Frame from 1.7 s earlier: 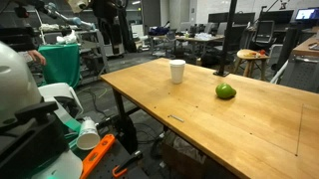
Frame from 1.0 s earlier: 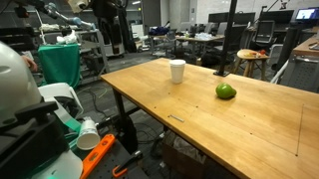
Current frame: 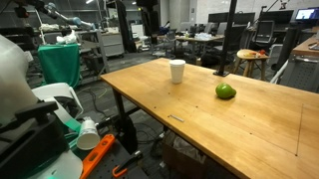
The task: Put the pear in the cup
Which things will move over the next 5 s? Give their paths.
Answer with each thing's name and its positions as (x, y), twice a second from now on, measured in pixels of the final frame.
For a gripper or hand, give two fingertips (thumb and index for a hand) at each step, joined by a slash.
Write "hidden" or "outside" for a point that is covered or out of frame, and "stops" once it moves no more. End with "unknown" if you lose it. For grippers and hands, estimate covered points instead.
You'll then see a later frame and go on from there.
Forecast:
green pear: (225, 91) (225, 91) (225, 91) (225, 91) (225, 91) (225, 91) (225, 91) (225, 91) (226, 90) (227, 89) (230, 75)
human hand: outside outside outside (36, 70)/(46, 73) (44, 75)/(55, 77) (49, 81)/(60, 83) outside outside outside outside (38, 61)/(45, 64)
gripper: (155, 43)/(149, 37) (171, 49)/(166, 43) (180, 59)/(177, 53) (185, 68)/(183, 62) (201, 71)/(198, 64) (222, 70)/(218, 62) (224, 82)/(219, 75) (225, 89)/(221, 81) (225, 94)/(220, 86) (226, 93)/(222, 87) (230, 80)/(225, 74)

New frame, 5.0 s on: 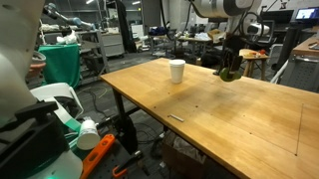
green pear: (230, 75) (217, 54) (197, 45) (176, 42) (172, 48) (174, 52) (177, 56) (179, 61) (178, 65) stops
human hand: (38, 61)/(45, 64) outside outside outside outside (37, 53)/(47, 54) (38, 57)/(49, 58) (36, 56)/(47, 57) (33, 48)/(42, 48) outside outside
gripper: (230, 80)/(225, 74) (221, 55)/(215, 51) (197, 43)/(190, 42) (177, 43)/(171, 42) (173, 48)/(167, 47) (177, 54)/(170, 52) (180, 58)/(173, 56) (182, 63)/(174, 60) (184, 59)/(175, 56) (187, 50)/(178, 47) (187, 50)/(178, 48)

